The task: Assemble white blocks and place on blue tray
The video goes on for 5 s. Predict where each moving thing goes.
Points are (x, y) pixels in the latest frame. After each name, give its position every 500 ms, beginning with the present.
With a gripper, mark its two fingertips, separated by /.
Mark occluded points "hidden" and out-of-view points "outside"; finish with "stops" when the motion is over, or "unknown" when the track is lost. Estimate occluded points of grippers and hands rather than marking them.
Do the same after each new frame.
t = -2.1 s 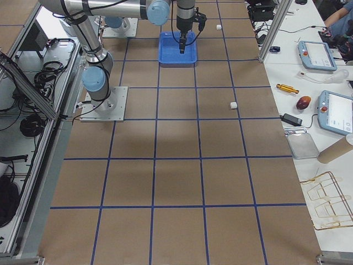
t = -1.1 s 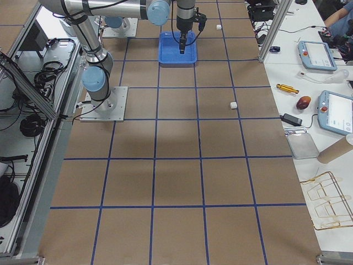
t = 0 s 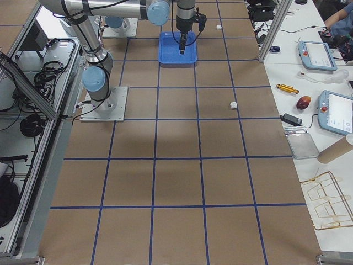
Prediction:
white block: (219, 26) (219, 26) (219, 26) hidden (219, 26) (218, 26) (208, 26) (193, 27) (186, 34) (180, 42) (176, 48)
robot's left gripper: outside (210, 1)/(211, 8) (216, 14)/(217, 20) (217, 21)/(218, 28) (217, 24)/(218, 29) (217, 25)/(217, 28) (207, 23)/(208, 25) (190, 25)/(190, 28) (178, 39)/(179, 42) (176, 44)/(177, 47) (175, 47)/(176, 49)
robot's right gripper: (184, 43)/(182, 54) (184, 43)/(183, 54) (190, 44)/(192, 57) (202, 57)/(212, 68) (214, 72)/(227, 81) (220, 88)/(236, 91) (227, 98)/(242, 99) (229, 104)/(244, 105) (232, 109)/(246, 109) (229, 108)/(243, 107) (228, 106)/(241, 105)

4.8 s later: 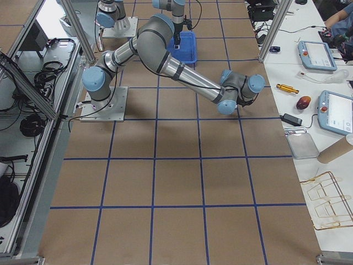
white block: hidden hidden hidden hidden hidden (217, 72) (204, 65) (195, 60) (188, 55) (185, 54) (182, 54)
robot's right gripper: (228, 106)/(241, 105) (229, 107)/(238, 107) (231, 108)/(236, 108) (230, 102)/(236, 102) (226, 84)/(232, 85) (213, 73)/(219, 74) (199, 65)/(205, 66) (189, 63)/(195, 64) (185, 57)/(191, 57) (182, 56)/(187, 56) (179, 55)/(184, 55)

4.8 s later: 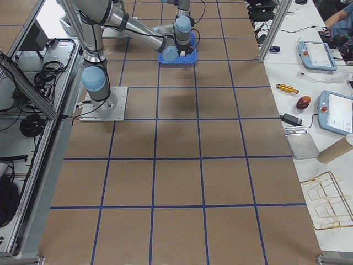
robot's right gripper: (180, 56)/(185, 56) (178, 54)/(183, 54) (176, 54)/(181, 55) (176, 55)/(181, 55) (176, 55)/(181, 56) (176, 55)/(180, 55) (175, 56)/(180, 56) (174, 55)/(179, 55) (171, 54)/(182, 55) (171, 52)/(183, 53) (172, 50)/(184, 52)

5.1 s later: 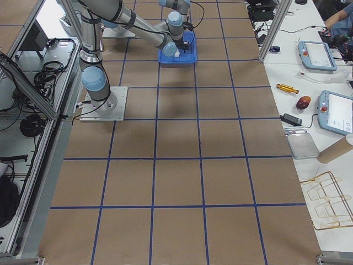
robot's left gripper: (174, 49)/(174, 49) (174, 49)/(174, 49) (175, 49)/(175, 49) (175, 49)/(175, 49) (176, 49)/(176, 50) (176, 50)/(176, 50) (176, 50)/(176, 50) (177, 49)/(177, 49) (183, 40)/(183, 40) (185, 23)/(185, 23) (184, 10)/(184, 10)
robot's right gripper: (172, 51)/(184, 52) (172, 52)/(184, 55) (174, 53)/(185, 58) (178, 51)/(185, 61) (188, 45)/(193, 56) (188, 45)/(188, 56) (183, 41)/(182, 52) (180, 38)/(178, 49) (184, 43)/(181, 54) (189, 44)/(187, 55) (189, 43)/(187, 53)

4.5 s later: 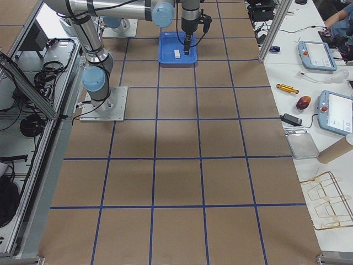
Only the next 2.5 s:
robot's left gripper: (185, 22)/(185, 22) (183, 9)/(183, 9) outside outside stops

